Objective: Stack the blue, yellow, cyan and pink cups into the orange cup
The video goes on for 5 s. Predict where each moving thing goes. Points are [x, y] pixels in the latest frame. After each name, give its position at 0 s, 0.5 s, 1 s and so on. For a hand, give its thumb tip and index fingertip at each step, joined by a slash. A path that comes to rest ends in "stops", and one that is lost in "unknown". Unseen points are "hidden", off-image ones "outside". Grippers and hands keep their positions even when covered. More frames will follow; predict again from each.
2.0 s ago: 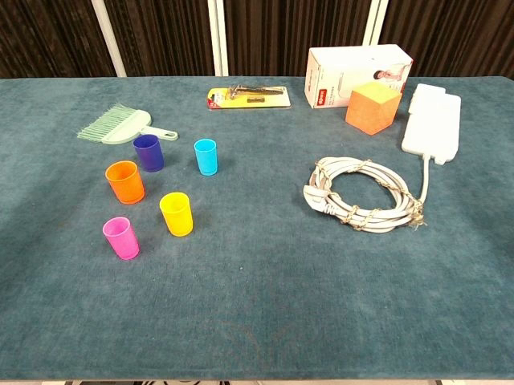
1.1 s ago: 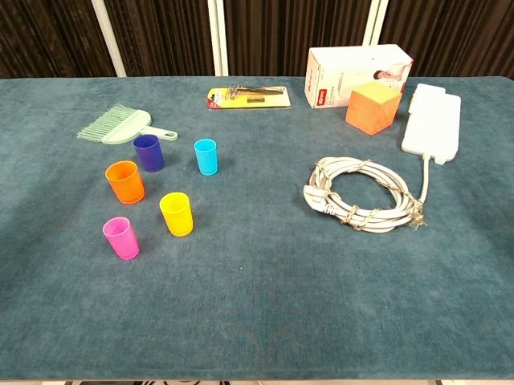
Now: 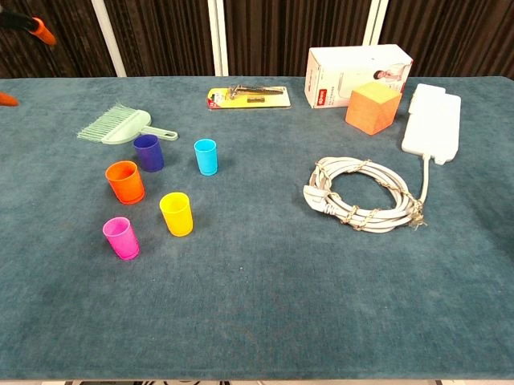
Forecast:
dark blue cup: [149, 152] [149, 152] [149, 152] [149, 152] [150, 151] [150, 149] [151, 124] [124, 110] [83, 130] [112, 150] [112, 158]
robot hand with orange fingertips: [17, 103]/[54, 43] [89, 132]/[116, 81] [118, 147]/[143, 107] [132, 156]/[150, 124] [141, 154]/[155, 132] [143, 153]/[154, 134] [144, 130]/[155, 108] [114, 114]/[131, 92] [71, 135]/[91, 114] [100, 156]/[120, 135] [98, 162]/[120, 141]

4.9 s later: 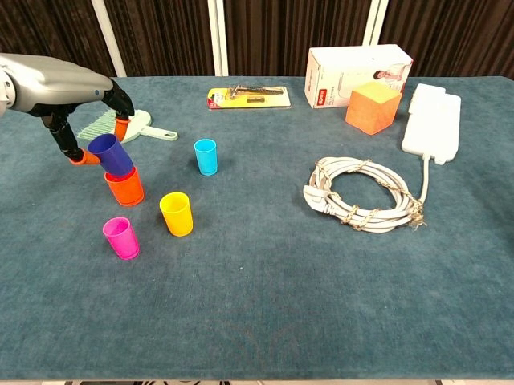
dark blue cup: [111, 155] [118, 169] [122, 177] [124, 182] stops
yellow cup: [177, 213] [177, 213] [177, 213] [177, 213] [177, 213] [177, 213] [175, 212] [173, 201] [151, 164] [117, 138] [115, 153]
robot hand with orange fingertips: [98, 160]/[118, 140] [99, 167]/[125, 144] [120, 168]/[159, 131] [142, 183]/[187, 140] [154, 213]/[191, 179] [158, 223]/[190, 194] [159, 217]/[185, 194] [159, 201]/[181, 182] [136, 163]/[158, 145] [102, 137]/[122, 119] [100, 152]/[119, 135]

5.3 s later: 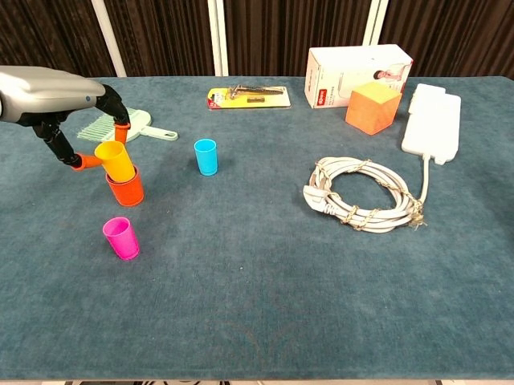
yellow cup: [116, 161] [111, 166] [124, 182] stops
cyan cup: [206, 156] [206, 156] [206, 156] [206, 156] [206, 156] [206, 156] [204, 157] [202, 158] [200, 158] [199, 150] [186, 130]
robot hand with orange fingertips: [101, 161]/[120, 144] [97, 167]/[119, 149] [101, 164]/[133, 133] [165, 145]/[194, 107] [186, 149]/[208, 114] [198, 166]/[217, 138] [199, 170]/[216, 149] [200, 166]/[213, 150] [199, 162]/[209, 149] [198, 153]/[207, 142] [184, 132]/[196, 121]

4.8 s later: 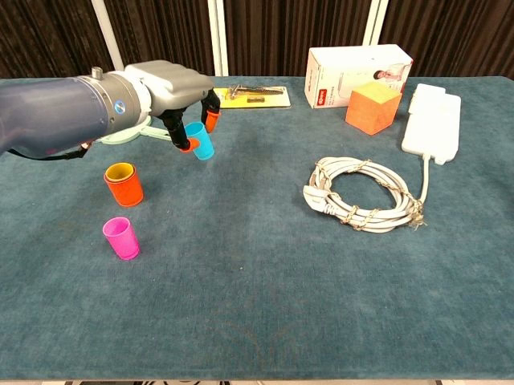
cyan cup: [199, 140] [166, 114] [112, 121] [101, 141] [115, 156] [119, 164] [123, 178] stops
robot hand with orange fingertips: [198, 143]/[209, 132] [164, 116]/[178, 105] [109, 122]/[126, 111] [98, 143]/[115, 133] [111, 156]/[128, 147] [112, 160]/[132, 150] [118, 162]/[151, 142] [125, 185]/[169, 156] [115, 216]/[173, 180] [106, 233]/[161, 203] [102, 238]/[147, 215]

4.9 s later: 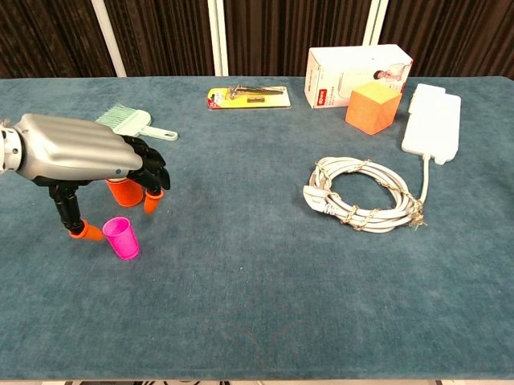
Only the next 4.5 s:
pink cup: [121, 237] [121, 237] [121, 233] [129, 180] [115, 137] [111, 147] [108, 157] [118, 174] [123, 180] [123, 180]
robot hand with orange fingertips: [102, 237]/[149, 213] [103, 242]/[139, 224] [107, 232]/[132, 220] [116, 177]/[139, 164] [102, 134]/[122, 120] [99, 144]/[117, 131] [97, 155]/[115, 143] [95, 152]/[134, 125] [51, 122]/[104, 65] outside

